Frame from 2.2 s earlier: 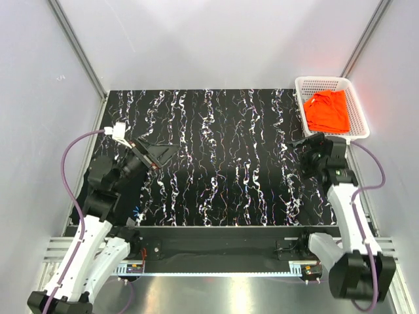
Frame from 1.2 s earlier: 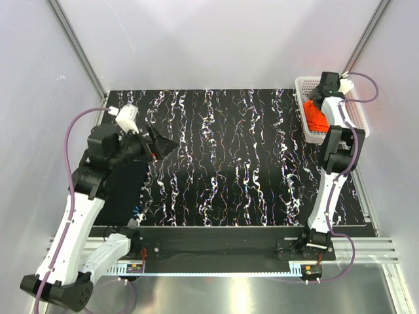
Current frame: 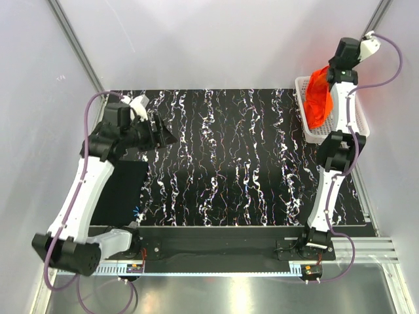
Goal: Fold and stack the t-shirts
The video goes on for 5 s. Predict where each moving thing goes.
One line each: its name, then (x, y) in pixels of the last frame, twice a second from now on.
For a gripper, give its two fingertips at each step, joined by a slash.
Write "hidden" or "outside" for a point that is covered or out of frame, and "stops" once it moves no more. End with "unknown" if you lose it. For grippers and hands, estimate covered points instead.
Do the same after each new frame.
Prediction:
orange t-shirt: (321, 97) (318, 63) (273, 134) (254, 176) (246, 198) (246, 197) (245, 195) (260, 166) (284, 143) (277, 132) (240, 159)
robot's left gripper: (161, 144)/(176, 140) (150, 163)/(166, 162) (154, 160)/(170, 158) (206, 154)/(224, 152) (225, 176)/(239, 177) (231, 184)/(240, 184) (232, 177)/(232, 177) (229, 152)/(229, 152) (236, 136)/(236, 136) (236, 130)/(236, 130) (168, 149)/(177, 147)
robot's right gripper: (341, 60)/(341, 60) outside (303, 48)/(304, 51) (255, 152)/(263, 160) (258, 169)/(266, 175) (261, 169)/(268, 173) (262, 163)/(262, 163) (298, 120)/(298, 120) (375, 88)/(375, 88) (361, 25)/(361, 25) (244, 88)/(247, 88)

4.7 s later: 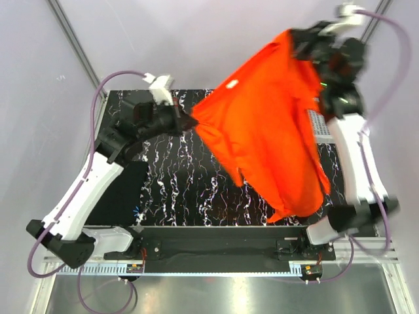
orange t-shirt: (272, 130) (227, 171) (227, 171) (227, 171) (227, 171) (224, 175) (231, 165) stops
robot's left gripper: (197, 122)/(197, 122) (160, 155)/(176, 153) (160, 165)/(178, 163) (151, 168)/(168, 166) (162, 171)/(162, 171) (151, 168)/(151, 168) (150, 153)/(153, 152) (142, 157)/(159, 154) (144, 180)/(160, 177) (151, 178)/(165, 176) (160, 187)/(171, 184)
robot's right gripper: (292, 30)/(292, 30) (249, 97)/(256, 99) (261, 164)/(270, 169) (272, 186)/(282, 194) (276, 191)/(278, 192) (285, 173)/(285, 173) (288, 138)/(288, 138) (284, 137)/(290, 139) (286, 173)/(292, 177) (279, 181)/(284, 185) (281, 180)/(285, 184)

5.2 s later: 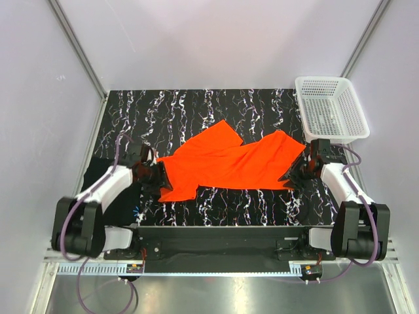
orange t-shirt: (230, 162) (230, 162) (230, 162) (230, 162) (230, 162) (231, 162) (231, 149) (231, 127) (227, 141) (222, 168) (228, 191)
robot's left gripper: (161, 192)/(172, 188) (153, 193)/(166, 184) (156, 197)/(163, 193) (158, 198)/(164, 194) (165, 193)/(165, 193) (168, 190)/(168, 190) (169, 180)/(169, 180) (166, 91)/(166, 91) (127, 53)/(127, 53) (73, 56)/(73, 56) (170, 104)/(170, 104)
robot's right gripper: (279, 180)/(284, 184) (277, 179)/(282, 184) (276, 181)/(280, 186) (276, 181)/(280, 186) (287, 186)/(290, 190) (290, 186)/(295, 192) (290, 184)/(290, 184) (309, 114)/(309, 114) (350, 89)/(350, 89) (358, 117)/(358, 117) (309, 149)/(309, 149)

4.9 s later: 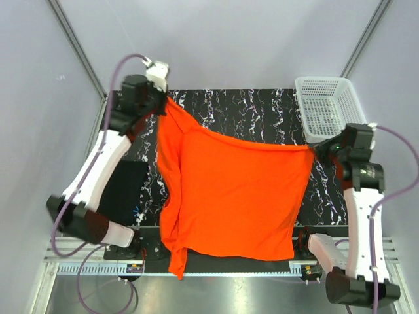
orange t-shirt: (228, 192) (232, 177) (237, 122) (230, 92) (217, 132) (226, 161) (239, 169) (231, 158) (217, 144) (222, 154) (222, 154)
robot's left gripper: (166, 98)/(166, 98) (185, 99)/(185, 99) (162, 34)/(162, 34) (93, 4)/(93, 4) (91, 8)/(91, 8) (177, 103)/(177, 103) (195, 101)/(195, 101) (183, 90)/(183, 90) (165, 63)/(170, 62) (164, 124)/(173, 121) (168, 182)/(173, 179)
robot's right gripper: (311, 146)/(311, 146) (312, 150)/(312, 150) (325, 102)/(325, 102) (364, 102)/(364, 102) (351, 107)/(351, 107) (313, 146)/(313, 146) (319, 147)/(319, 147) (311, 144)/(311, 144) (296, 134)/(296, 134) (291, 118)/(299, 122) (273, 132)/(295, 135)

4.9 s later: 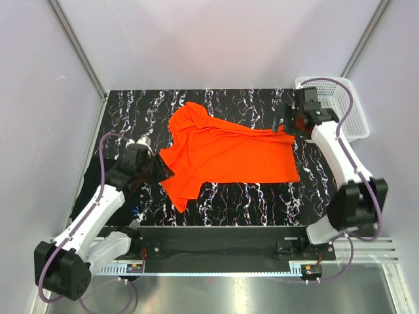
orange t-shirt: (222, 154) (222, 154) (222, 154) (222, 154) (222, 153) (223, 152) (223, 152) (223, 152) (225, 144) (229, 121) (236, 113)
robot's left gripper: (168, 176)/(173, 173) (172, 205)/(174, 203) (173, 215)/(178, 209) (179, 212)/(184, 206) (175, 204)/(175, 204) (169, 184)/(169, 184) (169, 177)/(169, 177) (169, 174)/(169, 174) (166, 163)/(166, 163) (151, 96)/(151, 96) (93, 76)/(93, 76)
robot's right gripper: (275, 131)/(297, 136) (278, 153)/(298, 157) (275, 161)/(295, 165) (274, 161)/(294, 166) (270, 168)/(288, 177) (286, 181)/(294, 189) (292, 177)/(297, 184) (294, 179)/(296, 182) (295, 176)/(295, 176) (322, 92)/(322, 92) (368, 47)/(368, 47)

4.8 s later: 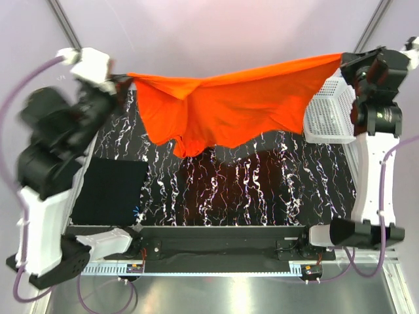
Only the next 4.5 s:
orange t-shirt: (230, 105) (248, 128) (252, 153) (236, 163) (214, 143) (211, 89) (160, 136) (197, 182) (214, 186) (224, 186)
robot's left gripper: (130, 75)/(130, 75) (65, 85)/(65, 85) (139, 110)/(139, 110) (153, 146)/(153, 146) (145, 95)/(145, 95) (103, 32)/(103, 32) (15, 42)/(15, 42) (154, 65)/(154, 65) (198, 109)/(198, 109) (204, 100)/(204, 100)
robot's right gripper: (347, 55)/(347, 55) (416, 37)/(416, 37) (311, 45)/(311, 45) (262, 102)/(262, 102) (265, 82)/(265, 82) (312, 66)/(312, 66) (316, 126)/(316, 126) (296, 148)/(296, 148) (311, 173)/(311, 173) (314, 169)/(314, 169)

